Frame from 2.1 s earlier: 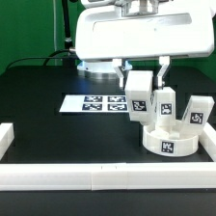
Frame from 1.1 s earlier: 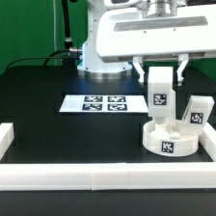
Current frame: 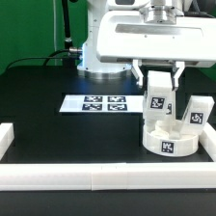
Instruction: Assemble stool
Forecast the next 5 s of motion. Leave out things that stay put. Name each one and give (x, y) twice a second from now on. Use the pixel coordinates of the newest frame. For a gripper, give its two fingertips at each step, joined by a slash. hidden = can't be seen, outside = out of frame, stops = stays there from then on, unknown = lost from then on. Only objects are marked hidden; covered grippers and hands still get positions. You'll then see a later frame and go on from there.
white stool leg: (157, 98) (158, 99) (161, 100) (163, 105) (163, 109) (168, 111) (178, 111) (179, 119) (171, 153) stops
round white stool seat: (170, 138) (170, 138) (170, 138) (170, 138) (170, 138) (172, 136) (171, 133) stops
white stool leg: (164, 109) (164, 109) (164, 109) (164, 109) (164, 108) (165, 107) (154, 107) (151, 107) stops
white stool leg: (196, 117) (196, 117) (196, 117) (196, 117) (196, 117) (196, 115) (189, 109) (187, 107) stops
gripper: (148, 87)/(168, 88) (148, 89)/(169, 89) (151, 90)/(173, 90) (154, 94)/(175, 95) (153, 99)/(174, 100) (158, 102)/(178, 102) (170, 101)/(191, 102) (161, 102)/(198, 103) (155, 100)/(195, 101) (142, 93)/(183, 94) (112, 76)/(158, 76)

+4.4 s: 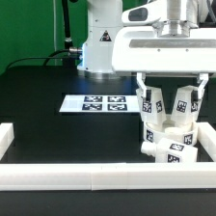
gripper: (150, 99)/(190, 100) (109, 74)/(155, 75) (117, 83)/(160, 82) (121, 92)/(163, 88) (132, 111)/(170, 107) (130, 115)/(166, 110) (136, 130)/(169, 122) (149, 135)/(180, 126) (146, 132)/(177, 124) (143, 119)/(171, 111) (144, 125)/(171, 115)

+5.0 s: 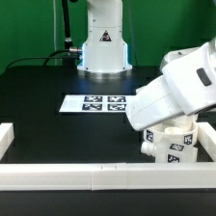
gripper: (144, 125)/(171, 115) (150, 130)/(177, 120) (148, 134)/(174, 124) (151, 140)/(178, 130) (152, 145)/(179, 135) (155, 147)/(181, 137) (155, 148)/(183, 140) (151, 148)/(180, 140) (152, 155)/(179, 146) (151, 160)/(178, 151) (155, 157)/(169, 152)

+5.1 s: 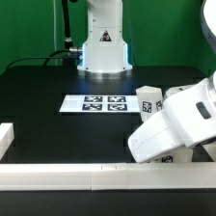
white stool leg: (168, 153) (160, 119) (159, 108) (157, 97) (158, 87) (168, 80) (182, 72) (197, 73) (201, 76) (201, 79) (200, 80)
gripper: (154, 156)/(167, 152) (141, 113)/(158, 110) (142, 107)/(158, 104) (141, 88)/(157, 90) (144, 77)/(160, 81) (155, 79)/(172, 83) (168, 76)/(187, 81) (187, 79)/(208, 82) (190, 84)/(210, 87) (188, 86)/(209, 88) (188, 85)/(209, 87)

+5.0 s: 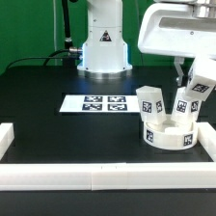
white stool leg: (200, 80) (207, 80) (204, 83) (198, 85) (197, 86) (193, 88) (185, 89) (179, 90) (175, 91) (171, 95) (168, 101)
gripper: (188, 85)/(209, 87) (196, 87)/outside (192, 88)/(213, 88) (182, 91)/(203, 91) (184, 91)/(204, 90) (174, 95)/(194, 94) (171, 95)/(191, 94) (171, 96)/(191, 95) (160, 96)/(180, 95) (161, 98)/(181, 97) (156, 108)/(176, 106)

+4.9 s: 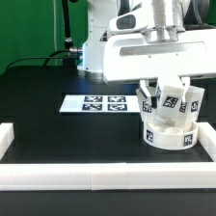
white stool leg: (168, 100) (169, 102) (171, 90) (170, 94) (180, 93) (177, 95) (181, 93) (178, 98) (178, 99) (179, 99) (180, 103)
gripper: (157, 107)/(176, 105) (158, 108)/(177, 106) (160, 99)/(180, 97) (159, 102)/(179, 99) (168, 101)/(188, 97) (164, 104)/(184, 100) (169, 102)/(188, 98) (166, 105)/(184, 102) (167, 105)/(185, 101) (168, 106)/(186, 103) (168, 110)/(186, 106)

